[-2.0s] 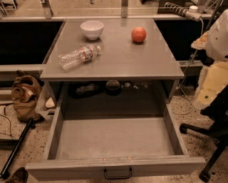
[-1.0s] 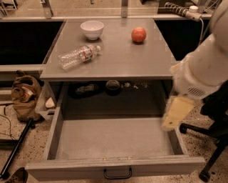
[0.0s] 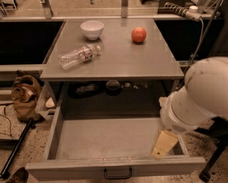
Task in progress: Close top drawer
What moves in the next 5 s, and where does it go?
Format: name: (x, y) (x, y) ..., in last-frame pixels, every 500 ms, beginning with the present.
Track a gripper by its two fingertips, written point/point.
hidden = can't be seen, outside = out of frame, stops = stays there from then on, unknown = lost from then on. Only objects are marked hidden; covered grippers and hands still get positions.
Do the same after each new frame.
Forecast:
robot gripper: (156, 157)/(160, 100) (152, 179)/(159, 122) (143, 182)/(148, 140) (144, 182)/(149, 140) (151, 182)/(156, 145) (154, 182)/(159, 151) (146, 182)/(150, 153) (153, 182)/(158, 157) (156, 182)/(161, 161) (153, 182)/(156, 165) (149, 182)/(151, 166)

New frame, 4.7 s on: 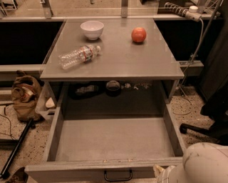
grey top drawer: (114, 135) (114, 133) (114, 131) (114, 127) (114, 119) (113, 117) (113, 114) (112, 105) (112, 104) (112, 103) (112, 101)
robot gripper: (151, 182)/(155, 167) (147, 182)/(150, 166) (143, 182)/(145, 164) (142, 182)/(143, 158) (147, 182)/(147, 142) (146, 181)/(147, 139) (142, 176)/(144, 131) (139, 157)/(143, 114) (139, 151)/(144, 109) (139, 143)/(144, 102) (139, 134)/(145, 94)

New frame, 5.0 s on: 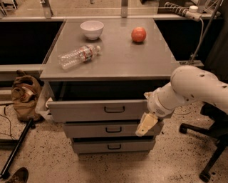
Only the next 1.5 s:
robot gripper: (139, 134)/(145, 94) (138, 146)/(145, 104) (136, 153)/(141, 111) (135, 144)/(139, 107)

